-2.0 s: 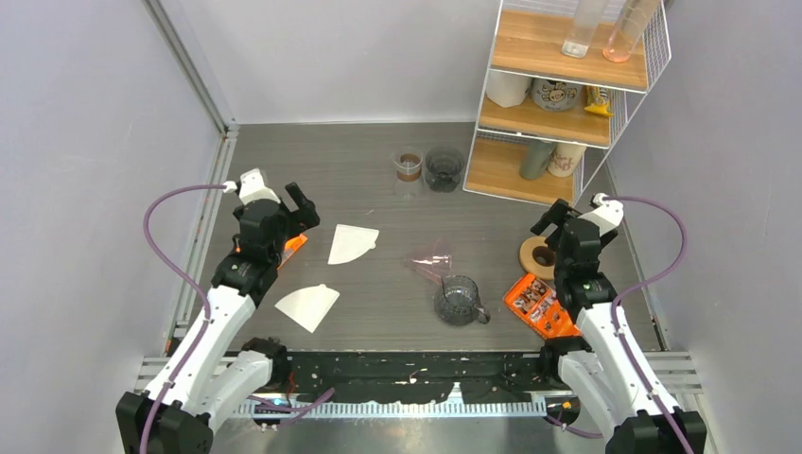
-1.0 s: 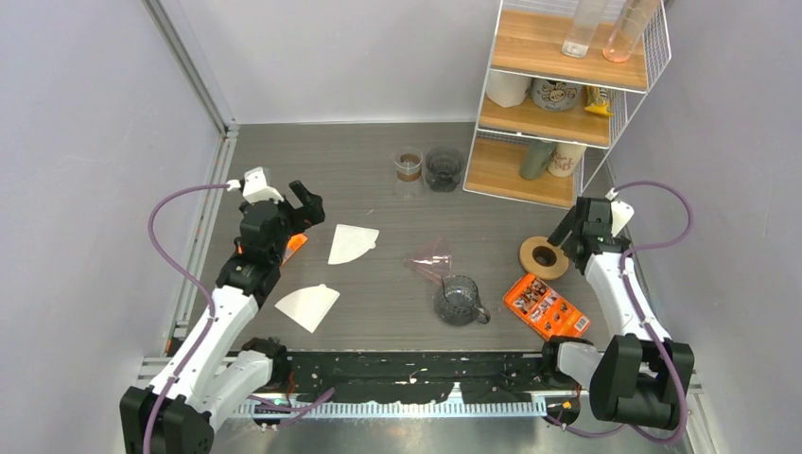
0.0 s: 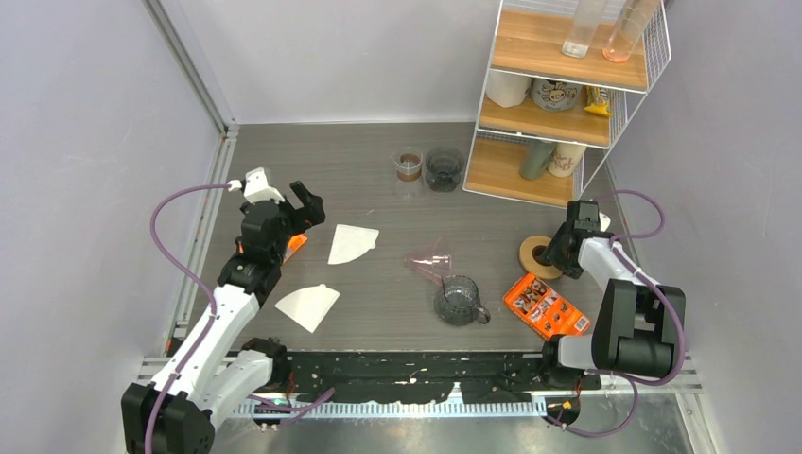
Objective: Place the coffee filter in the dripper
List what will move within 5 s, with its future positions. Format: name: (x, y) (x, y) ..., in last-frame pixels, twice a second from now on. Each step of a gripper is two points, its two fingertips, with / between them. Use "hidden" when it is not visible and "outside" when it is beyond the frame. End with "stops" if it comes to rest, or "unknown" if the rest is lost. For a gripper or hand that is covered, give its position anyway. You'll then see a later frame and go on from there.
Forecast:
wooden ring holder: (544, 257) (539, 252) (510, 238) (470, 272) (460, 283) stops
robot's left gripper: (285, 210)/(318, 197) (285, 210)/(319, 197) (290, 208)/(323, 197) (294, 208)/(326, 197) (295, 208)/(327, 197) (296, 208)/(328, 198) (296, 208)/(329, 199) (303, 210)/(335, 201) (384, 213)/(416, 217) (418, 234)/(451, 248) (419, 235)/(447, 246)
robot's right gripper: (547, 262)/(563, 271) (545, 258)/(560, 268) (527, 240)/(543, 247) (469, 274)/(486, 270) (467, 279)/(483, 273) (467, 282)/(483, 276) (459, 280)/(490, 268) (481, 234)/(520, 231) (513, 233)/(550, 244) stops

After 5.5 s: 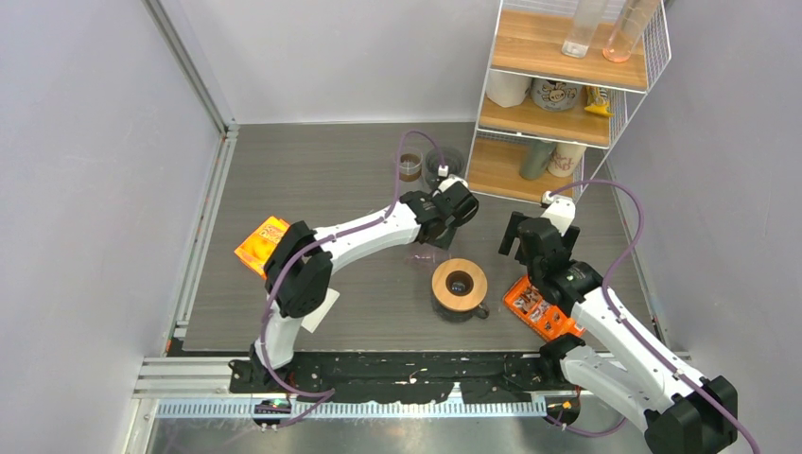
clear pink dripper cone: (431, 257) (430, 255) (428, 253) (424, 250) (443, 255) (454, 266) (460, 273) (462, 273) (463, 270) stops
robot's left gripper: (420, 232)/(439, 240) (424, 236)/(431, 238) (418, 234)/(420, 235) (399, 226)/(402, 227) (434, 233)/(436, 235) (452, 244)/(454, 245) (457, 253)/(458, 254) (457, 253)/(459, 254) (456, 250)/(458, 251) stops
robot's right gripper: (510, 237)/(548, 247) (511, 237)/(548, 246) (511, 236)/(548, 246) (504, 236)/(541, 244) (502, 233)/(538, 240) (502, 233)/(539, 240) (502, 232)/(539, 239) (502, 232)/(539, 238) (491, 233)/(526, 234) (471, 261)/(494, 257) (475, 263)/(480, 262)

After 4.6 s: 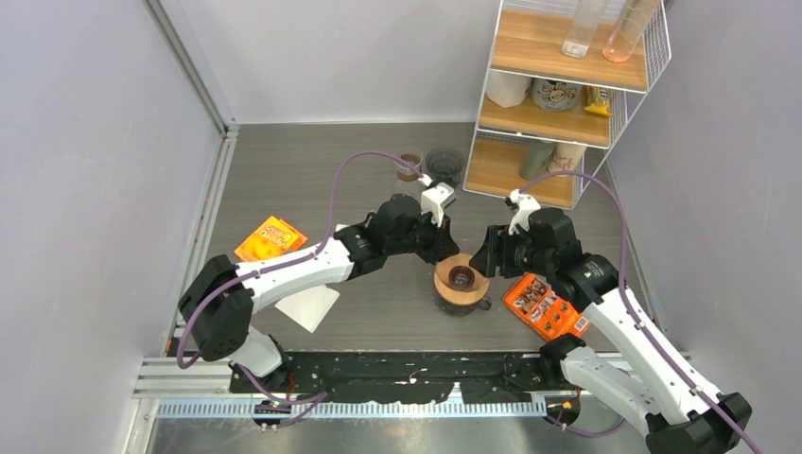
robot's left gripper: (455, 246)/(457, 248) (455, 246)/(457, 247) (456, 243)/(458, 244) (454, 239)/(456, 240) (453, 238)/(456, 239) (454, 238)/(456, 239) (453, 238)/(455, 239) (451, 242)/(456, 244) (445, 239)/(461, 248) (424, 220)/(456, 236) (332, 238)/(369, 237)
robot's right gripper: (471, 262)/(489, 259) (478, 262)/(481, 262) (478, 258)/(480, 258) (476, 253)/(478, 253) (476, 252)/(478, 252) (476, 251)/(478, 251) (474, 249)/(478, 249) (471, 253)/(478, 252) (466, 250)/(483, 247) (477, 231)/(512, 227) (522, 213)/(561, 224)

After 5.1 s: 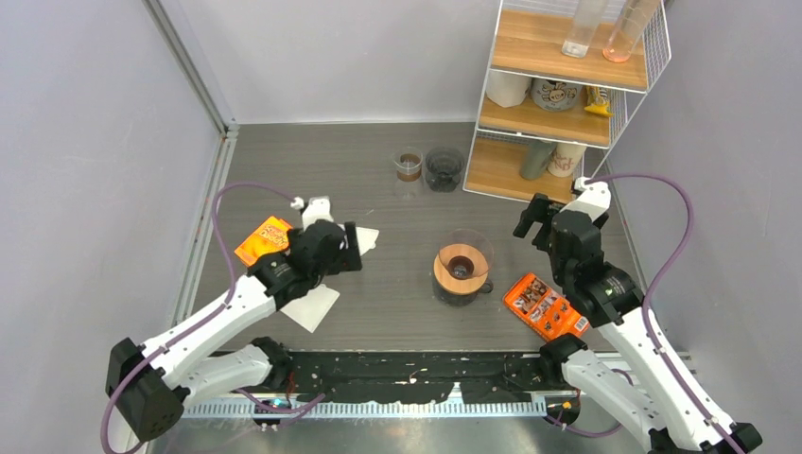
white paper coffee filter: (308, 306) (308, 306) (308, 306) (322, 298) (338, 287) (362, 267) (394, 248) (409, 236) stops
robot's left gripper: (318, 257)/(356, 252) (288, 321)/(321, 303) (291, 320)/(318, 305) (308, 304)/(334, 297) (334, 293)/(343, 291) (363, 270)/(367, 271) (395, 251)/(398, 254) (404, 239)/(407, 243) stops
robot's right gripper: (524, 213)/(563, 224) (521, 210)/(560, 220) (521, 211)/(560, 221) (521, 211)/(560, 221) (520, 213)/(560, 222) (495, 215)/(533, 216) (433, 258)/(452, 237) (412, 262)/(429, 239) (410, 264)/(423, 242) (411, 260)/(421, 245) (416, 246)/(416, 246)

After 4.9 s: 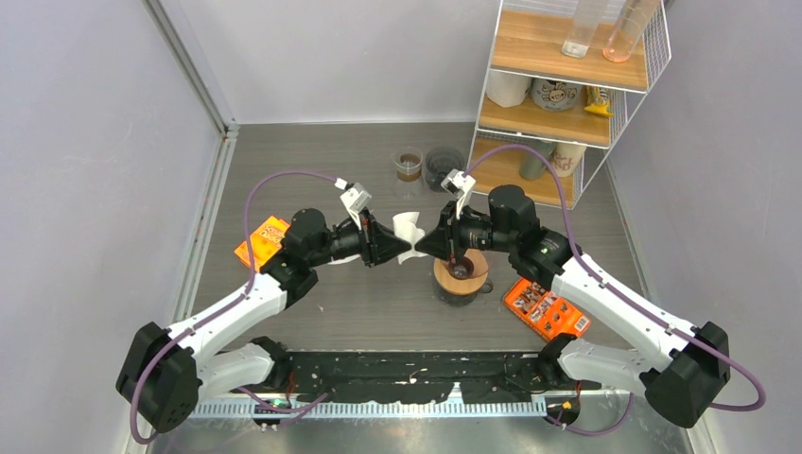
white paper coffee filter: (409, 236) (412, 225) (407, 210) (404, 204) (407, 203) (412, 200) (412, 201) (413, 222) (414, 229) stops
robot's left gripper: (408, 241)/(411, 245) (396, 225)/(414, 244) (393, 225)/(408, 239) (406, 219)/(413, 233) (402, 213)/(408, 221) (405, 212)/(408, 215) (408, 216)/(408, 217) (405, 236)/(405, 237) (403, 248)/(403, 248) stops
robot's right gripper: (416, 247)/(416, 245) (424, 238)/(425, 238) (426, 223)/(426, 223) (418, 218)/(418, 218) (427, 219)/(428, 219) (428, 217)/(428, 217) (425, 223)/(443, 214) (446, 226)/(476, 212) (442, 239)/(470, 219) (437, 244)/(465, 223) (445, 243)/(474, 223)

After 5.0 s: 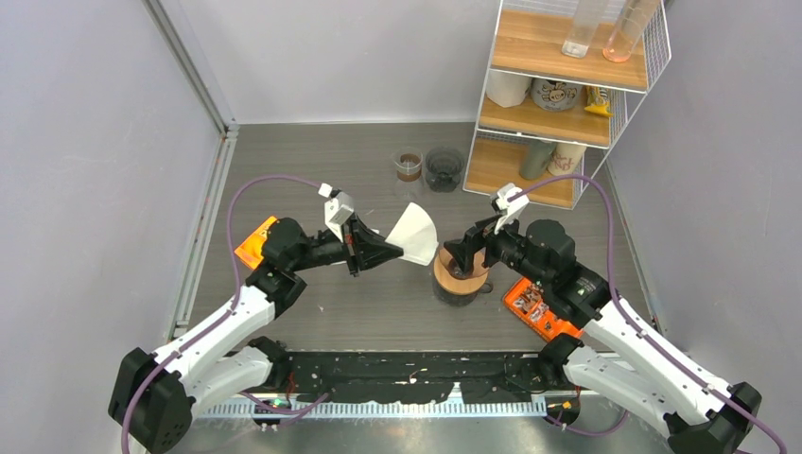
white paper coffee filter: (414, 235) (414, 235) (414, 236) (414, 239) (415, 248) (416, 255) (416, 258) (417, 262) (417, 242) (428, 211) (424, 209)
robot's left gripper: (402, 248)/(403, 249) (402, 249)/(403, 249) (403, 249)/(403, 250) (403, 249)/(403, 250) (404, 258)/(404, 259) (404, 264)/(404, 264) (404, 263)/(404, 264) (404, 262)/(404, 262) (403, 237)/(406, 269) (371, 185)/(398, 198) (394, 183)/(419, 190)
robot's right gripper: (445, 243)/(475, 223) (442, 247)/(470, 225) (437, 245)/(464, 224) (432, 250)/(456, 226) (426, 248)/(449, 223) (418, 265)/(428, 238) (416, 261)/(417, 251) (414, 265)/(414, 264) (418, 245)/(418, 244) (431, 216)/(431, 215) (423, 210)/(423, 210)

